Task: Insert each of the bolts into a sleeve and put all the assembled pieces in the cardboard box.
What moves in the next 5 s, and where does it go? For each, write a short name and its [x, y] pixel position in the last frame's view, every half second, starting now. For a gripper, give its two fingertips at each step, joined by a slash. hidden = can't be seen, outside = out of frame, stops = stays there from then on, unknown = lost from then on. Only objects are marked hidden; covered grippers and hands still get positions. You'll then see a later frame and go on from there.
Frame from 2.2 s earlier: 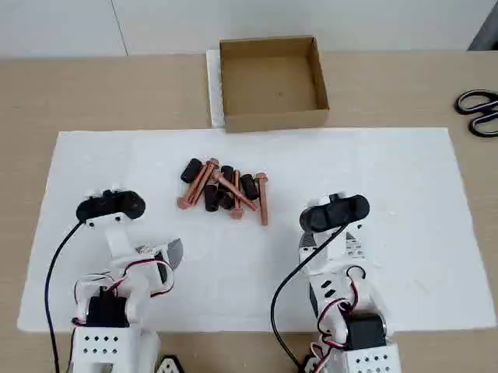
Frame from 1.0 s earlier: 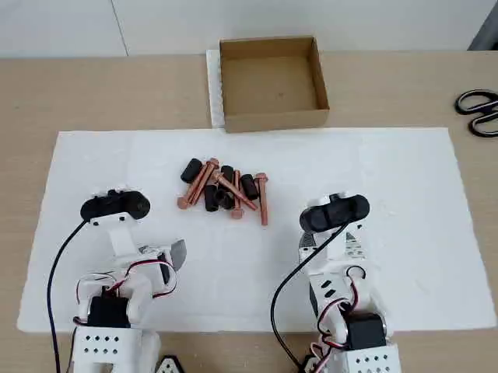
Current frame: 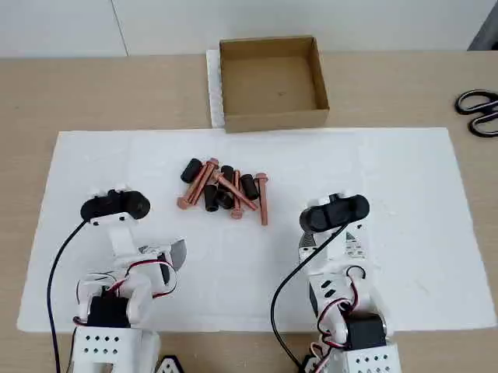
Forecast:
left gripper: [149, 246]/[184, 239] [148, 241]/[184, 234] [147, 239]/[184, 232] [147, 239]/[184, 232] [140, 219]/[178, 211] [75, 153]/[124, 141] [77, 132]/[121, 119] [113, 187]/[149, 185] [135, 209]/[167, 212] [144, 200]/[176, 202] [149, 192]/[180, 193]
right gripper: [307, 226]/[340, 221] [337, 216]/[373, 214] [403, 197]/[446, 200] [474, 162]/[493, 171] [447, 98]/[482, 102] [384, 144]/[419, 146] [343, 178]/[375, 177] [314, 189]/[345, 185] [286, 196]/[315, 189] [256, 202]/[283, 192] [230, 207]/[255, 194]

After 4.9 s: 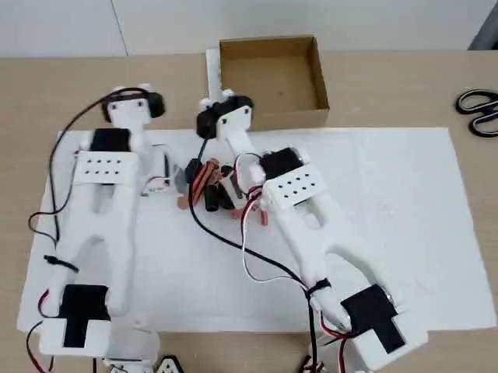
black sleeve: [224, 198] hidden hidden hidden [219, 192] [295, 173] [317, 193] [310, 194] stops
left gripper: [152, 192]/[183, 194] [138, 194]/[169, 192] [123, 196]/[155, 191] [121, 197]/[152, 190] [121, 197]/[153, 190] [121, 197]/[153, 190] [142, 191]/[173, 188] stops
right gripper: [232, 207]/[258, 194] [222, 206]/[246, 194] [212, 205]/[234, 193] [210, 201]/[229, 191] [211, 197]/[226, 189] [287, 173]/[303, 170] [310, 194]/[326, 192] [301, 196]/[318, 194] stops

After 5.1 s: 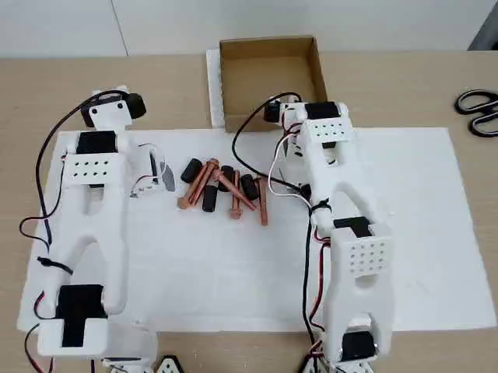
black sleeve: [307, 195] [308, 196] [308, 197] [313, 193] [323, 184] [333, 175] [339, 170] stops
left gripper: [142, 194]/[174, 191] [142, 194]/[174, 191] [142, 194]/[174, 191] [152, 192]/[182, 191] [175, 188]/[205, 189] [198, 184]/[227, 188] [214, 182]/[243, 188] [221, 185]/[251, 190] [223, 188]/[252, 187] [219, 192]/[244, 188] [219, 192]/[236, 192]
right gripper: [297, 197]/[315, 194] [297, 202]/[318, 190] [301, 204]/[315, 189] [309, 201]/[317, 185] [319, 192]/[327, 176] [330, 183]/[336, 167] [337, 177]/[342, 162] stops

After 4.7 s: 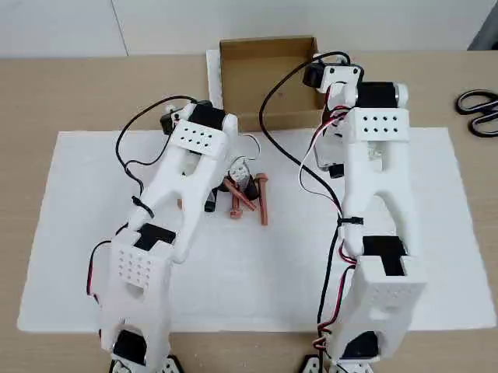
copper bolt: [234, 190] [228, 194] [230, 187] [208, 155] [180, 164] [162, 206] [154, 223] [153, 223] [154, 223] [158, 224] [149, 200]
left gripper: [219, 194]/[242, 192] [219, 191]/[232, 191] [225, 179]/[234, 180] [205, 143]/[215, 145] [178, 150]/[190, 153] [160, 194]/[171, 197] [152, 212]/[166, 216] [151, 213]/[171, 218] [151, 215]/[172, 221] [156, 215]/[167, 218] [147, 190]/[157, 193]

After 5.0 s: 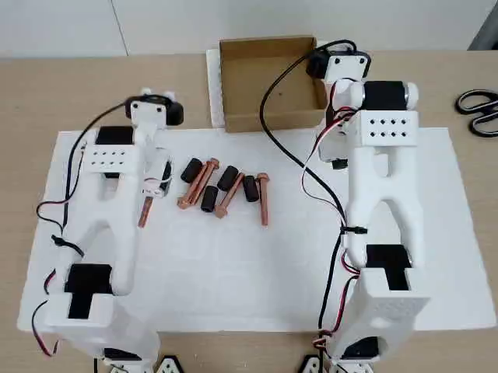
black sleeve: [342, 163] hidden hidden hidden hidden hidden [335, 198] [312, 198] [288, 207] stops
copper bolt: [149, 200] [145, 171] [142, 142] [145, 131] [149, 132] [160, 123] [191, 118] [243, 127] [260, 148] [259, 158] [272, 159]
left gripper: [147, 190]/[157, 193] [142, 160]/[154, 161] [137, 129]/[152, 130] [138, 118]/[155, 118] [143, 118]/[159, 118] [153, 109]/[170, 109] [185, 103]/[200, 104] [238, 113]/[253, 114] [256, 132]/[271, 134] [253, 143]/[269, 145] [267, 148]/[284, 149]
right gripper: [340, 169]/[345, 155] [340, 168]/[351, 156] [339, 166]/[357, 158] [335, 174]/[356, 167] [332, 186]/[353, 180] [328, 193]/[351, 188] [321, 192]/[345, 189] [298, 193]/[322, 188] [275, 205]/[298, 198] stops

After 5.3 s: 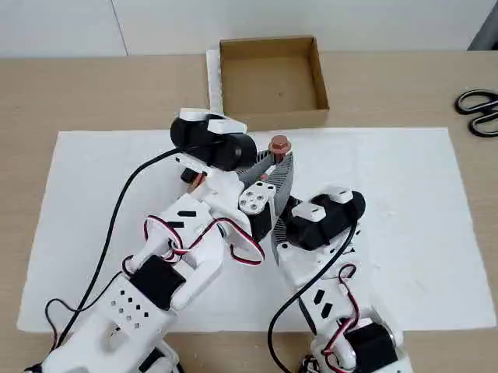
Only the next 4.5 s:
black sleeve: [288, 207] [288, 207] [287, 208] [286, 209] [286, 209] [303, 201] [345, 151] [353, 85] [309, 65] [293, 60]
copper bolt: [278, 163] [285, 169] [285, 179] [285, 192] [286, 207] [303, 199] [345, 147] [354, 79] [309, 61] [292, 57]
left gripper: [272, 152]/[290, 153] [280, 157]/[296, 159] [280, 170]/[296, 173] [279, 183]/[295, 190] [263, 186]/[285, 209] [175, 177]/[207, 188] [75, 191]/[112, 182] [51, 212]/[85, 203] [43, 223]/[77, 213] [40, 228]/[74, 218]
right gripper: [275, 205]/[298, 198] [275, 205]/[298, 198] [274, 206]/[298, 199] [274, 206]/[297, 199] [274, 206]/[297, 199] [290, 196]/[314, 191] [331, 140]/[357, 138] [341, 72]/[365, 71] [299, 59]/[318, 56] [282, 49]/[309, 45]

